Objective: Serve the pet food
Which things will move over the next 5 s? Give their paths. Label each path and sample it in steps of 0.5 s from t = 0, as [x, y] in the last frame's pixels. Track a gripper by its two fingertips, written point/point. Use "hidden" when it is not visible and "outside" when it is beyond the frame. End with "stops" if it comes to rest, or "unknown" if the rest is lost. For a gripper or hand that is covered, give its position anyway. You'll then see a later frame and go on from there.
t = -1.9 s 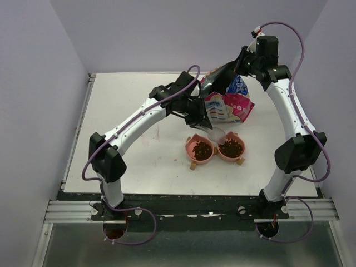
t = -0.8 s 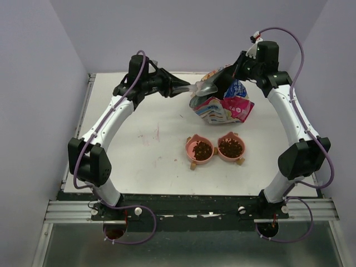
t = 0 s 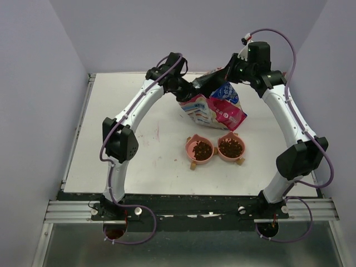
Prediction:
colorful pet food bag: [214, 101] [223, 101] [226, 97] stops
clear plastic scoop: [204, 96] [215, 93] [216, 85] [210, 85] [208, 87] [207, 89] [207, 88] [206, 84] [203, 97] [199, 115] [194, 134]
robot's left gripper: [194, 98]/[196, 95] [210, 100]/[211, 97] [208, 84]/[209, 81] [199, 85]/[199, 82] [199, 87]/[200, 83] [196, 88]/[197, 85] [197, 89]/[196, 85] [194, 87]/[194, 84] [194, 83]/[194, 81] [188, 101]/[187, 98] [182, 135]/[182, 132]
robot's right gripper: [217, 75]/[217, 75] [217, 78]/[217, 78] [230, 69]/[230, 69] [232, 68]/[232, 68] stops

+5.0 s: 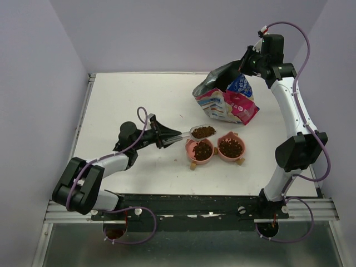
colorful pet food bag: [226, 96] [226, 96] [226, 96] [226, 96] [226, 96] [226, 96] [226, 96] [226, 96] [223, 98] [218, 100] [219, 101]
clear plastic scoop: [194, 134] [188, 143] [184, 148] [184, 147] [184, 143] [184, 140] [186, 132] [193, 108] [201, 89] [206, 94] [213, 96]
robot's left gripper: [182, 136]/[182, 133] [176, 148]/[176, 145] [174, 147]/[174, 145] [176, 145]/[177, 142] [180, 140]/[183, 138] [183, 136]/[186, 135] [184, 132]/[188, 130] [182, 109]/[184, 106] [194, 89]/[195, 86] [201, 99]/[203, 96] [210, 100]/[211, 97]
robot's right gripper: [233, 67]/[233, 67] [233, 67]/[233, 67] [233, 67]/[233, 67] [233, 67]/[233, 67] [233, 67]/[233, 67] [233, 67]/[233, 67] [233, 67]/[233, 67] [232, 68]/[232, 68] [225, 73]/[225, 73] [215, 77]/[215, 77] [216, 77]/[216, 77]

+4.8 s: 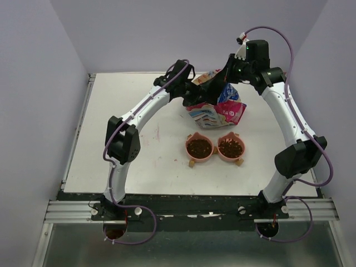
colorful pet food bag: [216, 101] [222, 100] [225, 99] [227, 97] stops
clear plastic scoop: [210, 99] [217, 91] [217, 86] [212, 87] [208, 92] [207, 92] [208, 87] [208, 85] [208, 85] [207, 89] [206, 98]
robot's left gripper: [205, 100]/[207, 97] [214, 97]/[215, 95] [211, 86]/[211, 83] [200, 89]/[200, 86] [200, 92]/[200, 89] [196, 96]/[196, 93] [197, 90]/[196, 87] [197, 88]/[196, 85] [196, 88]/[196, 85] [194, 92]/[193, 89] [191, 101]/[191, 98]
robot's right gripper: [216, 77]/[216, 77] [220, 78]/[220, 78] [233, 70]/[233, 70] [233, 69]/[233, 69] [234, 69]/[234, 69] [234, 69]/[234, 69] [235, 69]/[235, 69] [236, 68]/[236, 68] [236, 68]/[236, 68] stops

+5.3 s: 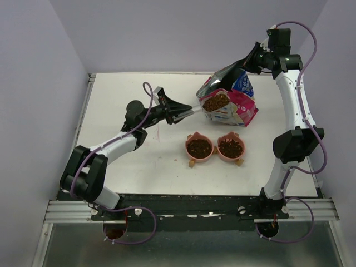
clear plastic scoop: [207, 106] [210, 122] [212, 136] [212, 143] [213, 148] [215, 147] [216, 144] [218, 141] [219, 139] [217, 137] [212, 135]
robot's left gripper: [193, 110]/[192, 107] [200, 126]/[200, 123] [201, 137]/[201, 135] [201, 144]/[201, 141] [203, 147]/[204, 144] [205, 145]/[207, 142] [212, 142]/[214, 140] [218, 137]/[221, 135] [218, 137]/[221, 135] [216, 135]/[218, 133] [210, 134]/[213, 132]

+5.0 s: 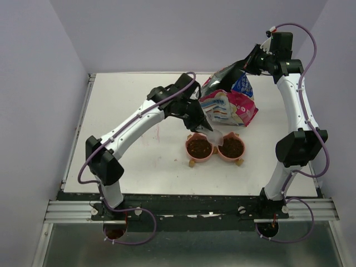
colorful pet food bag: [229, 96] [229, 96] [228, 95] [227, 95] [227, 94] [226, 93] [226, 93] [226, 93] [225, 93] [224, 93] [205, 96]
clear plastic scoop: [212, 135] [161, 124] [133, 122] [135, 121] [137, 127] stops
robot's left gripper: [209, 132]/[212, 130] [154, 126]/[155, 123] [132, 125]/[134, 123] [134, 127]/[135, 126] [133, 136]/[139, 129] [134, 114]/[142, 106] [197, 82]/[210, 80] [200, 89]/[212, 89] [206, 79]/[215, 78] [212, 83]/[213, 83] [180, 83]/[180, 83]
robot's right gripper: [236, 66]/[236, 66] [236, 66]/[236, 66] [234, 66]/[234, 66] [234, 65]/[234, 65] [233, 64]/[233, 64] [233, 64]/[233, 64] [233, 64]/[233, 64] [233, 65]/[233, 65] [233, 65]/[233, 65] [225, 66]/[225, 66] [203, 69]/[203, 69]

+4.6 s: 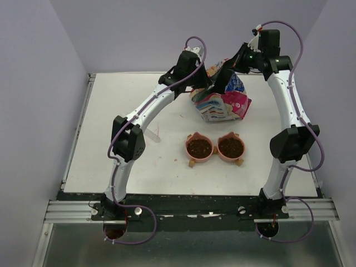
colorful pet food bag: [221, 93] [202, 96] [183, 100] [181, 100] [180, 100] [179, 103] [175, 104] [170, 105] stops
robot's left gripper: [211, 83]/[211, 83] [176, 85]/[176, 85] [159, 87]/[159, 87] [160, 88]/[160, 88] [156, 87]/[156, 87] [148, 83]/[148, 83] [145, 81]/[145, 81] [142, 78]/[142, 78] [139, 79]/[139, 79] stops
robot's right gripper: [223, 66]/[223, 66] [199, 70]/[199, 70] [196, 72]/[203, 73] [187, 91]/[199, 88] [201, 89]/[203, 88] [208, 92]/[208, 92] [208, 91]/[208, 91] [203, 98]/[205, 97] [173, 93]/[188, 82] [167, 105]/[180, 91] [177, 103]/[193, 89]

